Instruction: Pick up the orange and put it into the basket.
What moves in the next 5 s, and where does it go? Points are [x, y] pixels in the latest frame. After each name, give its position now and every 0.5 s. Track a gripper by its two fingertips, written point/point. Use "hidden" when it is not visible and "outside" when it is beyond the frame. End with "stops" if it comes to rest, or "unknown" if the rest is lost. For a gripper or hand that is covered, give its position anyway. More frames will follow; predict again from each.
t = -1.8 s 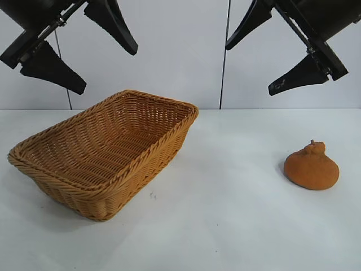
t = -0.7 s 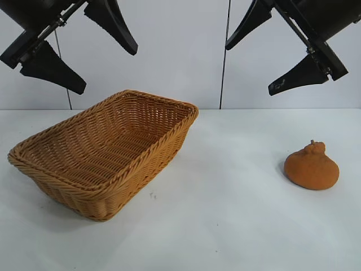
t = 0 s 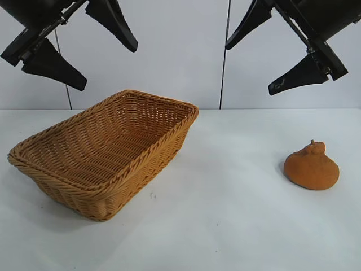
woven wicker basket: [104, 152] [104, 152] [104, 152] [104, 152] [104, 152] [104, 152] [107, 151] [119, 119] [145, 130] [170, 144] [173, 157]
left gripper: [83, 88]/[135, 50] [43, 82]/[97, 54] [3, 77]/[60, 57] [7, 140]/[61, 110] [22, 175]/[70, 136] [37, 211]/[79, 161] [48, 204]/[69, 173] [48, 148]/[54, 134] [69, 145]/[76, 137] [90, 146]/[97, 144] [82, 137]/[100, 135]

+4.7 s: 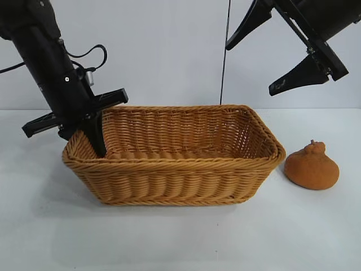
woven wicker basket: [173, 154] [172, 159] [172, 164] stops
left gripper: [95, 158]/[103, 156] [72, 122]/[99, 118] [50, 86]/[94, 80] [2, 62]/[46, 63] [0, 63]/[8, 65] outside outside outside outside outside outside
right gripper: [227, 49]/[271, 93] [227, 50]/[271, 93] [227, 50]/[271, 94] [227, 50]/[271, 94] [227, 50]/[271, 93] [227, 50]/[271, 94] [227, 51]/[270, 95] [250, 40]/[299, 74] [318, 53]/[360, 75] [335, 74]/[360, 93] [303, 144]/[352, 164]

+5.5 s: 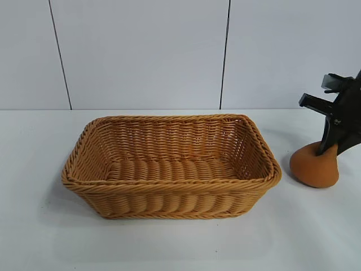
orange with knobby top: [315, 164] [323, 82] [278, 69] [206, 94] [191, 131] [176, 167] stops
right gripper: [319, 154]/[336, 154] [325, 71]/[343, 69] [279, 58]/[300, 53] [200, 73]/[227, 69] [173, 92]/[211, 93] [145, 112]/[195, 116] [185, 50]/[236, 49] [295, 39]/[347, 40] [319, 64]/[360, 66] outside outside

